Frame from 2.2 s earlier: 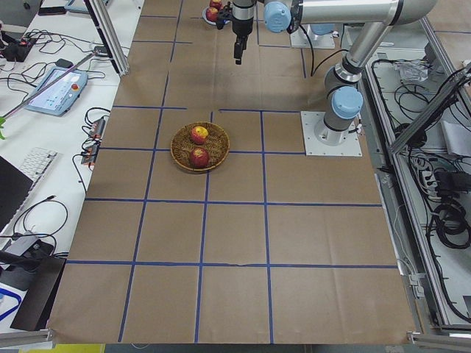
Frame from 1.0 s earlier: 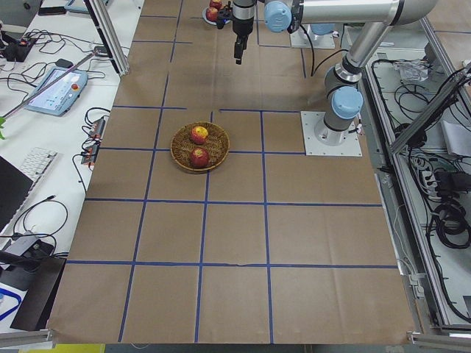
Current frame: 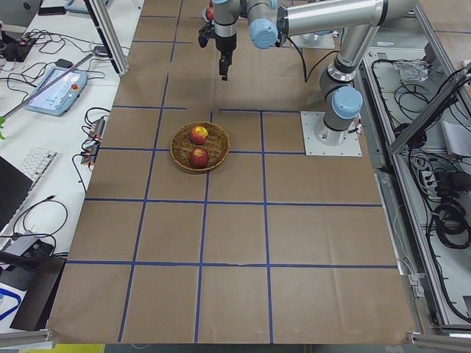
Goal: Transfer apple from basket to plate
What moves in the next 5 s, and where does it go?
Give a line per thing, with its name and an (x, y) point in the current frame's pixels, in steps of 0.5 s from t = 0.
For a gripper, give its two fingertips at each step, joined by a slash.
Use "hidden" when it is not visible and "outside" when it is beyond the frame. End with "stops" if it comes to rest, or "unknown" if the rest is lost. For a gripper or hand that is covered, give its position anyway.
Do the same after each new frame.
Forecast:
red-yellow apple: (199, 135) (199, 135) (199, 135) (199, 135) (199, 134) (197, 128) (197, 105) (201, 86) (205, 67) (207, 65) (209, 67)
robot's left gripper: (225, 81)/(229, 66) (200, 108)/(207, 94) (193, 133)/(201, 119) (193, 141)/(201, 126) (193, 144)/(201, 131) (192, 135)/(197, 127) (193, 99)/(196, 92) (200, 77)/(202, 71) (202, 71)/(204, 66) (206, 72)/(208, 66) (209, 74)/(211, 69)

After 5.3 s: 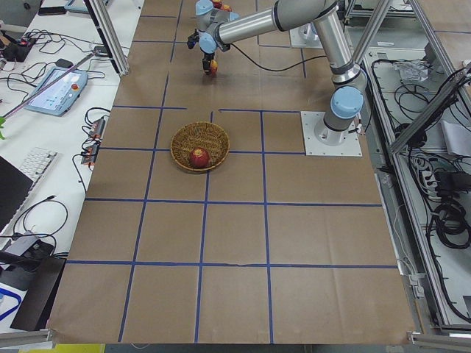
red-yellow apple: (210, 68) (210, 68) (210, 68) (210, 68) (210, 68) (210, 68) (210, 68) (209, 58) (207, 41) (205, 24) hidden
robot's left gripper: (209, 75)/(212, 66) (207, 64)/(210, 54) (213, 45)/(217, 34) (219, 39)/(226, 28) (232, 53)/(237, 41) (234, 57)/(239, 44) (235, 57)/(238, 44) (237, 57)/(239, 43) (241, 57)/(243, 43) stops
robot's right gripper: outside outside outside (220, 5)/outside (210, 28)/(213, 18) (206, 57)/(209, 46) (207, 74)/(209, 63) (210, 76)/(212, 66) (207, 66)/(208, 60) (204, 33)/(205, 27) (210, 8)/(210, 2)

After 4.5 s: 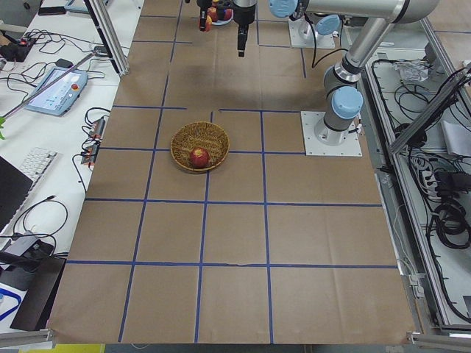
robot's right gripper: (204, 34)/(205, 28) (210, 8)/(210, 3) (217, 4)/outside (219, 6)/(217, 2) (219, 8)/(217, 2) (217, 5)/outside outside outside outside stops

